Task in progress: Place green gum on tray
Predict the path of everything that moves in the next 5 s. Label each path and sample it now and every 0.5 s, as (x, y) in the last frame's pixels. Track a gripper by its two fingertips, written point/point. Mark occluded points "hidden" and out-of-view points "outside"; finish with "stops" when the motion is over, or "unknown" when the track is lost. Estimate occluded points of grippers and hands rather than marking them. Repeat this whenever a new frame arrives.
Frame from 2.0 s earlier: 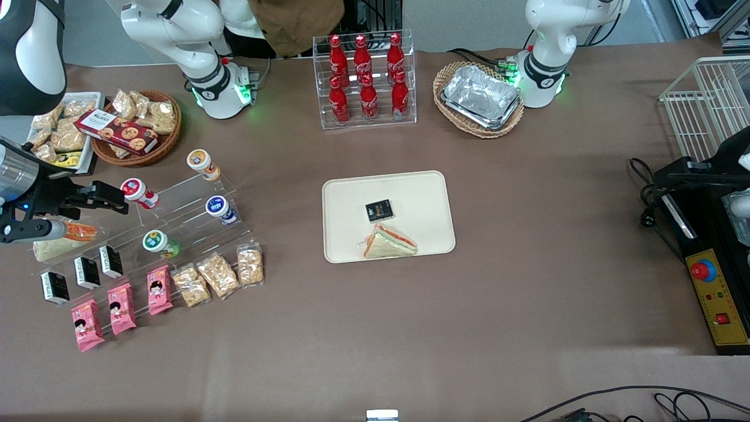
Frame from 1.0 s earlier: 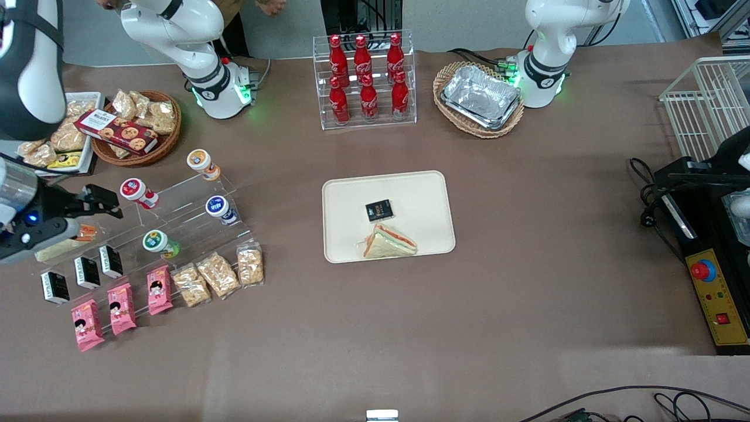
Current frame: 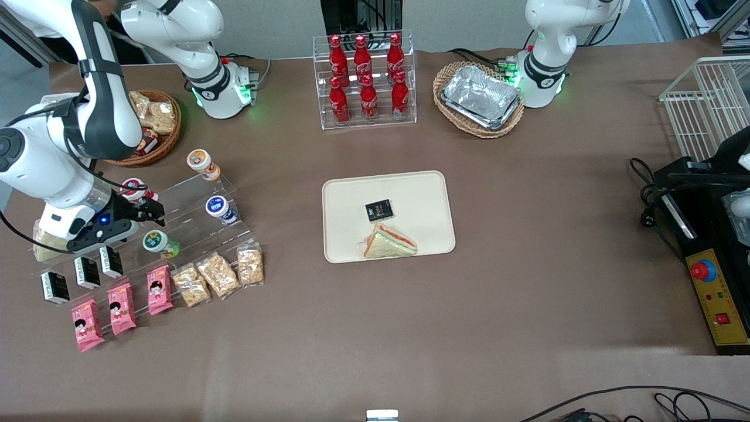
green gum bottle: (161, 244) (161, 244) (161, 244) (161, 244) (161, 244) (161, 244) (150, 242) (130, 221) (113, 196) (202, 176) (275, 176)
gripper: (128, 239)/(162, 224) (128, 242)/(162, 228) (138, 243)/(170, 229) (145, 245)/(177, 233) (142, 250)/(174, 239) (150, 251)/(170, 244) (143, 250)/(163, 243) (115, 226)/(136, 219) (89, 197)/(113, 189) (185, 176)/(210, 174) (265, 170)/(288, 174)

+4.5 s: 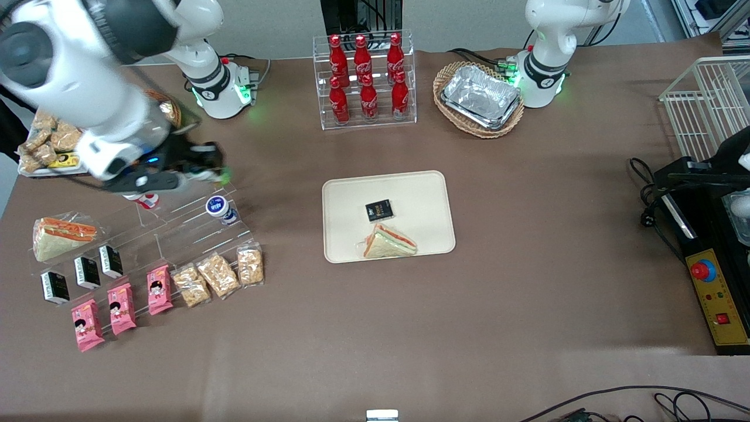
green gum bottle: (212, 175) (282, 176) (312, 192) (330, 200) (342, 202) (347, 200) stops
gripper: (195, 173)/(220, 171) (272, 171)/(295, 175) (303, 190)/(322, 195) (322, 203)/(339, 210) (332, 196)/(349, 203) (336, 196)/(353, 204) (332, 194)/(358, 206) (333, 196)/(360, 207) (323, 184)/(354, 196) (287, 180)/(325, 189) (193, 198)/(237, 198)

